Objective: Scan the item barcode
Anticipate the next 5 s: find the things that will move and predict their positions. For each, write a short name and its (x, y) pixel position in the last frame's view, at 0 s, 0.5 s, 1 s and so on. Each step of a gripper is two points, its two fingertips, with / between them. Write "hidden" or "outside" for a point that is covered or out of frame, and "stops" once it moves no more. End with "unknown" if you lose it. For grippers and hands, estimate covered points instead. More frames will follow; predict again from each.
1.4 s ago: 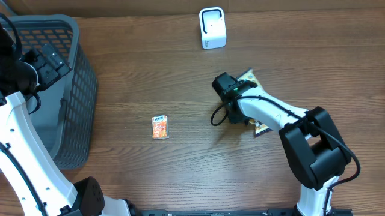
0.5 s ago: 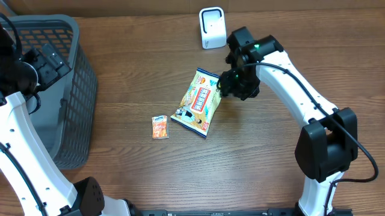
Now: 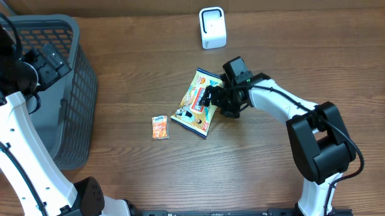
yellow snack bag: (198, 103) (222, 104) (246, 106) (264, 109) (258, 116) (252, 123) (246, 112) (236, 82) (225, 50) (213, 23) (229, 27)
robot's right gripper: (199, 105)/(219, 113) (207, 113)/(208, 113) (270, 107)/(270, 107) (260, 116)/(260, 116) (241, 120)/(260, 116) (238, 100)/(267, 101) (239, 119)/(261, 123) (252, 123)/(253, 123) (228, 38)/(229, 38) (214, 20)/(215, 20) (217, 27)/(218, 27)

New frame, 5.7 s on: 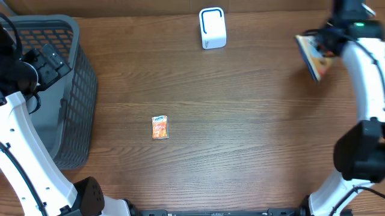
yellow snack bag: (324, 53) (346, 85) (365, 112) (365, 111) (366, 105) (366, 100) (369, 96) (375, 92) hidden hidden (378, 89)
robot's right gripper: (334, 45)/(335, 46) (355, 107)/(355, 108) (370, 93)/(370, 113) (340, 119)/(340, 119) (356, 117)/(356, 117) (374, 95)/(374, 96) (353, 88)/(353, 88) (384, 97)/outside (310, 40)/(320, 56) (180, 105)/(203, 104) (161, 129)/(175, 128)

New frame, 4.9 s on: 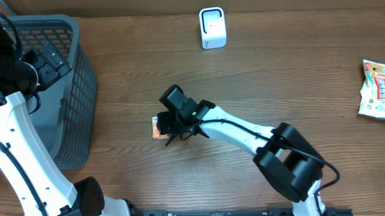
small orange tissue pack: (160, 127) (160, 127) (184, 118) (204, 111) (203, 111) (201, 112) (207, 100) (221, 77) (234, 66) (232, 42) (223, 7)
robot's right gripper: (159, 127)/(174, 125) (159, 133)/(171, 132) (200, 122)/(204, 121) (208, 111)/(216, 109) (208, 106)/(215, 101) (202, 113)/(205, 112) (202, 105)/(203, 105) (226, 77)/(226, 77) (239, 68)/(239, 68) (240, 40)/(240, 40) (230, 8)/(230, 8)

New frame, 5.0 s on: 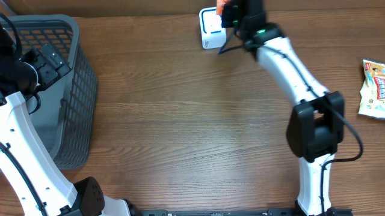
robot's right gripper: (228, 5)/(228, 5) (222, 16)/(222, 16) (244, 16)/(244, 16) outside outside outside (381, 73)/outside (303, 119)/(326, 143) (298, 113)/(323, 134) (275, 119)/(302, 123) (283, 127)/(309, 127)

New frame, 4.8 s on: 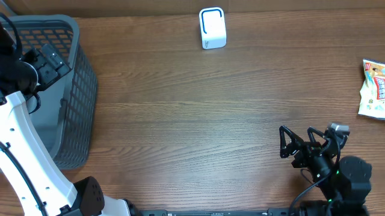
robot's left gripper: (26, 92)/(60, 66) (26, 92)/(60, 66) (26, 92)/(60, 66) (26, 92)/(60, 66) (26, 92)/(60, 66) (26, 92)/(60, 66) (26, 92)/(60, 66) (26, 92)/(60, 66) (26, 92)/(60, 66) (41, 66)/(83, 50) (102, 93)/(138, 97)
robot's right gripper: (281, 128)/(308, 128) (282, 124)/(308, 120) (286, 122)/(315, 120) (289, 122)/(322, 120) (289, 122)/(323, 120) (291, 122)/(326, 120) stops

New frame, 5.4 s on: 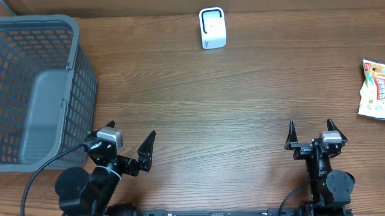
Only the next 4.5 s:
robot's left gripper: (114, 122)/(149, 130) (114, 125)/(147, 129) (110, 126)/(141, 124) (111, 127)/(143, 125) (107, 128)/(139, 125) (101, 130)/(133, 124) stops

